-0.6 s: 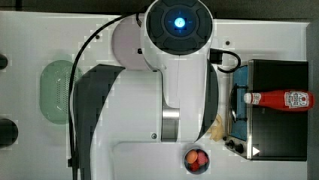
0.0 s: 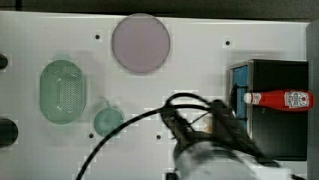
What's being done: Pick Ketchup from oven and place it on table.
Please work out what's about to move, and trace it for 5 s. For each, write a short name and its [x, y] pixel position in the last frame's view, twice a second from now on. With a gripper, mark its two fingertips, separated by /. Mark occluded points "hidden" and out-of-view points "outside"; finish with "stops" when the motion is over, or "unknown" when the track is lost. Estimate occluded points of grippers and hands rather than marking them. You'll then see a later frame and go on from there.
red ketchup bottle: [282, 100] [282, 100] [282, 100] [282, 100] [281, 100] [278, 99] [281, 99] [282, 95] [273, 92] hidden hidden
gripper: [199, 147]/[175, 113] [236, 128]/[222, 94] [267, 131]/[263, 101] [295, 129]/[293, 100] [298, 122]/[299, 96] [290, 110]/[291, 86] [293, 109]/[294, 90] [304, 109]/[304, 90] [282, 97]/[276, 76] [202, 71]/[187, 52] [158, 87]/[143, 72]

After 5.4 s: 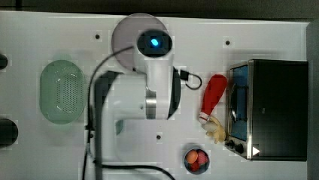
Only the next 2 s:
gripper: [159, 98]/[148, 84] [171, 111]/[163, 97] [171, 114]/[160, 97] [171, 93]/[159, 72] [178, 82]/[160, 52]

